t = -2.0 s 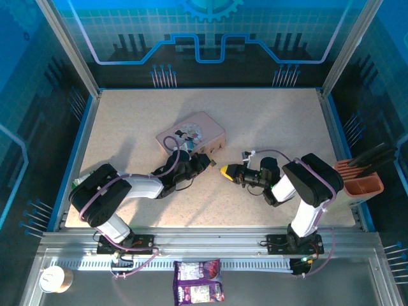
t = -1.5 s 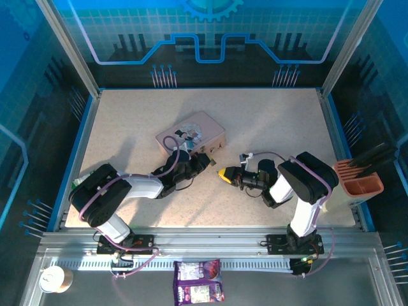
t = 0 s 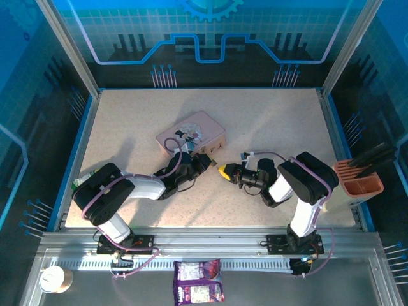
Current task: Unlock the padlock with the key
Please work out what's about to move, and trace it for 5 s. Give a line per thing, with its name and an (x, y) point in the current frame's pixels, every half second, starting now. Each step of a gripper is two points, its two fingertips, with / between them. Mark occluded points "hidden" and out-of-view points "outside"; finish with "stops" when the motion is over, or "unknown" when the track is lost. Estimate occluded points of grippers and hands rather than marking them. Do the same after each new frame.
brass padlock: (209, 158) (210, 158) (211, 158) (212, 160) (212, 164) (210, 167) stops
small metal key: (217, 168) (217, 167) (217, 166) (218, 167) (219, 173) (215, 176) stops
robot's left gripper: (210, 158)/(211, 158) (211, 159)/(211, 158) (212, 159)/(212, 159) (212, 160)/(213, 159) (212, 166)/(213, 166) (209, 168)/(210, 167) (209, 168)/(210, 168) (210, 168)/(211, 168) (210, 167)/(210, 167) (210, 166)/(211, 166) (208, 170)/(211, 167)
robot's right gripper: (220, 169)/(220, 169) (220, 169)/(220, 169) (219, 168)/(219, 168) (219, 167)/(219, 168) (225, 153)/(232, 158) (220, 187)/(230, 177) (215, 183)/(221, 176) (214, 178)/(219, 173) (216, 175)/(217, 174) stops

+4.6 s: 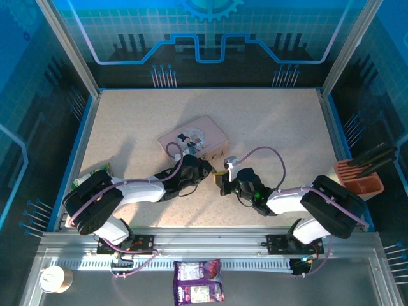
small metal key: (215, 176) (216, 178) (216, 180) (215, 182) (215, 181) (215, 181) (214, 181) (214, 181) (210, 183) (208, 183) (207, 181)
robot's left gripper: (210, 166)/(210, 166) (208, 170)/(212, 167) (199, 170)/(207, 163) (184, 167)/(196, 161) (163, 161)/(179, 153) (167, 163)/(182, 156) (169, 163)/(184, 156) (169, 163)/(184, 155) (170, 164)/(184, 155) (175, 167)/(189, 158) (176, 168)/(191, 159)
robot's right gripper: (216, 175)/(216, 174) (215, 176)/(216, 176) (217, 178)/(218, 178) (222, 176)/(227, 175) (213, 169)/(220, 166) (210, 172)/(214, 170) (208, 172)/(210, 170) (208, 170)/(208, 170) (207, 171)/(207, 171) (210, 170)/(211, 170) (211, 169)/(211, 169)

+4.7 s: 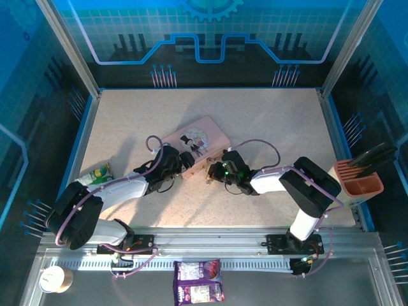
pink tin box: (196, 146) (197, 146) (198, 145) (198, 145) (198, 145) (199, 145) (201, 141) (204, 136) stops
brass padlock: (210, 171) (210, 170) (211, 168) (215, 165) (219, 162) (228, 160) (236, 167) (236, 183) (232, 184) stops
small metal key: (208, 182) (206, 180) (206, 177) (209, 174) (213, 169) (225, 169) (237, 179) (240, 193) (237, 194) stops
robot's left gripper: (176, 168)/(190, 159) (177, 169)/(191, 160) (177, 169)/(191, 160) (176, 169)/(191, 160) (177, 169)/(191, 159) (176, 165)/(191, 155) (177, 155)/(194, 146) (179, 149)/(197, 141) (166, 162)/(185, 154) (160, 160)/(180, 153) (145, 155)/(167, 149)
robot's right gripper: (210, 170)/(211, 170) (211, 168)/(211, 168) (213, 166)/(213, 167) (216, 165)/(216, 165) (223, 158)/(223, 159) (232, 155)/(232, 155) (241, 169)/(241, 169) (237, 182)/(237, 181) (231, 184)/(231, 184) (227, 183)/(235, 180) (234, 157)/(248, 153)

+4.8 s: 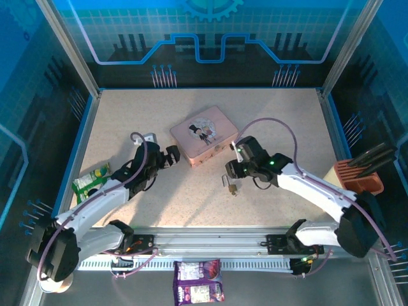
robot's left gripper: (153, 156)/(174, 150) (131, 147)/(155, 142) (131, 147)/(154, 147) (130, 143)/(153, 143) (127, 142)/(149, 140) stops
robot's right gripper: (230, 168)/(240, 164) (245, 149)/(265, 143) (255, 148)/(278, 142) (258, 147)/(282, 142) (262, 146)/(285, 141) (267, 144)/(288, 142) stops

